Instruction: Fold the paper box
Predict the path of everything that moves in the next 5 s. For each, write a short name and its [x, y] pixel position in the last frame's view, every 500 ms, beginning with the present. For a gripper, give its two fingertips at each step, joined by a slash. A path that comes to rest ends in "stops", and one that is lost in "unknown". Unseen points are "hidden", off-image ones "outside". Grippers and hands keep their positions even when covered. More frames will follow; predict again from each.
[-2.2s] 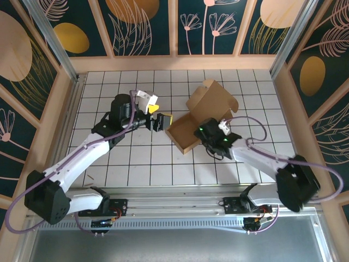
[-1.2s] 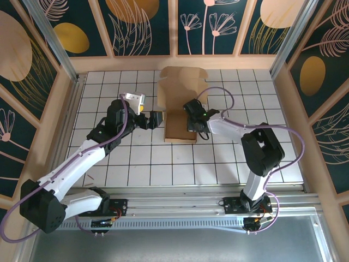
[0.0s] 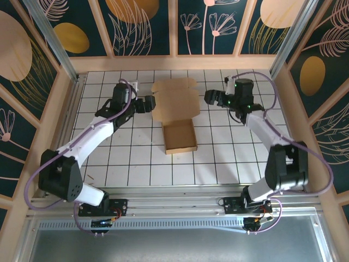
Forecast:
brown cardboard box: [177, 115] [177, 115] [177, 115] [176, 114] [175, 114] [174, 118] [174, 123] [174, 129] stops
robot's left gripper: [136, 101]/[152, 100] [149, 104]/[160, 103] [154, 106]/[161, 106] [156, 105]/[159, 105] [158, 107]/[161, 107] [156, 113]/[158, 113] [157, 114]/[158, 115] [155, 123]/[157, 123] [154, 121]/[155, 122] [155, 120]/[156, 120] [151, 116]/[161, 122]
robot's right gripper: [206, 95]/[222, 97] [194, 98]/[203, 97] [190, 101]/[196, 100] [190, 101]/[191, 101] [189, 105]/[189, 105] [190, 103]/[190, 103] [189, 111]/[189, 111] [183, 122]/[192, 120] [186, 105]/[203, 94] [174, 107]/[178, 90] [174, 109]/[175, 107]

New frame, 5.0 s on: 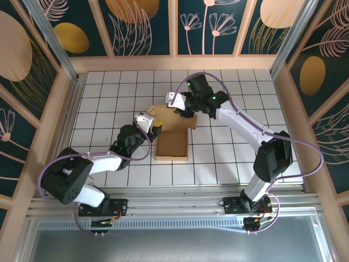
brown cardboard box: [172, 130] [171, 134] [170, 138] [170, 132] [169, 128] [169, 125] [170, 123] [171, 124] [170, 130] [170, 135] [169, 137]
robot's left gripper: [151, 116]/[161, 122] [132, 119]/[139, 119] [141, 127]/[143, 125] [141, 129]/[144, 127] [136, 123]/[138, 121] [142, 114]/[142, 114] [148, 115]/[148, 115] [155, 117]/[155, 117] [153, 126]/[154, 125] [141, 116]/[142, 115] [133, 125]/[137, 122]
robot's right gripper: [174, 109]/[175, 107] [173, 115]/[173, 113] [171, 121]/[171, 119] [169, 110]/[169, 108] [170, 109]/[170, 107] [170, 105]/[170, 103] [170, 105]/[170, 104] [170, 107]/[170, 105] [170, 117]/[170, 115] [171, 122]/[171, 120] [171, 120]/[171, 118]

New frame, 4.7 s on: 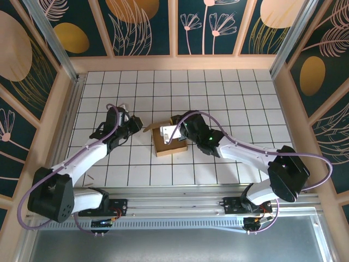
brown cardboard box: [170, 137] [169, 138] [168, 138] [168, 137] [168, 136] [168, 134] [167, 133] [167, 131] [166, 129] [165, 127] [165, 124]
robot's left gripper: [139, 122]/[140, 122] [134, 116]/[140, 115] [139, 106]/[145, 109] [165, 106]/[173, 118] [167, 121]/[172, 131] [162, 124]/[168, 132] [162, 116]/[163, 118] [163, 117]/[164, 119] [164, 118]/[164, 119] [163, 117]/[164, 117] [163, 112]/[163, 113]
robot's right gripper: [172, 121]/[172, 119] [170, 123]/[170, 117] [167, 127]/[169, 111] [208, 113]/[221, 106] [190, 134]/[200, 123] [186, 130]/[194, 120] [183, 119]/[189, 111] [184, 117]/[193, 106] [179, 115]/[182, 110] [176, 111]/[177, 109] [174, 108]/[175, 108]

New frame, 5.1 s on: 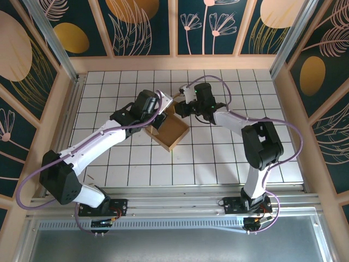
brown cardboard box: [165, 124] [167, 122] [166, 123] [164, 127] [164, 131] [166, 132] stops
robot's left gripper: [163, 112]/[163, 113] [160, 105]/[161, 106] [163, 110]/[164, 110] [166, 118]/[167, 119] [168, 126]/[169, 126] [168, 132]/[178, 146] [142, 125]/[152, 121] [145, 145]/[153, 141] [149, 144]/[157, 141] [142, 134]/[153, 129] [124, 120]/[142, 117]
robot's right gripper: [174, 108]/[175, 108] [171, 106]/[172, 106] [173, 109]/[174, 108] [176, 115]/[177, 114] [179, 125]/[188, 122] [198, 111]/[210, 110] [180, 119]/[188, 119] [179, 131]/[183, 130] [175, 131]/[183, 130] [181, 129]/[196, 115] [187, 149]/[187, 138]

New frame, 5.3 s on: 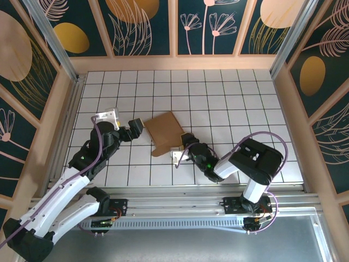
brown cardboard box: [166, 134] [165, 132] [164, 130] [159, 129] [154, 129] [153, 129] [153, 129] [151, 128] [153, 127] [162, 122] [168, 121]
robot's left gripper: [119, 122]/[138, 120] [117, 119]/[137, 118] [121, 109]/[142, 118] [119, 112]/[139, 121] [109, 113]/[132, 119] [108, 111]/[131, 117] [119, 111]/[140, 119] [120, 110]/[142, 118] [121, 107]/[143, 114] [126, 103]/[146, 113] [131, 105]/[151, 112]
robot's right gripper: [182, 141]/[182, 135] [176, 128]/[176, 127] [178, 121]/[178, 121] [174, 121]/[174, 119] [164, 126]/[164, 116] [168, 114]/[177, 105] [168, 125]/[175, 119] [167, 123]/[174, 115] [166, 115]/[167, 113] [182, 108]/[182, 108] [185, 111]/[185, 110]

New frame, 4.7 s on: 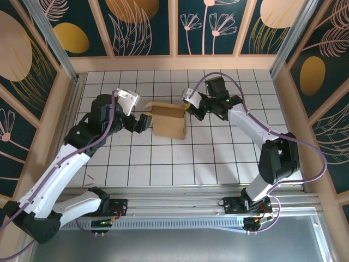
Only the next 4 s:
robot's left gripper: [129, 103]/[149, 114] [137, 105]/[155, 114] [147, 96]/[159, 112] [162, 101]/[173, 117] [164, 109]/[174, 118] [159, 101]/[172, 115] [156, 91]/[166, 109] [164, 105]/[170, 119] [164, 107]/[167, 114]

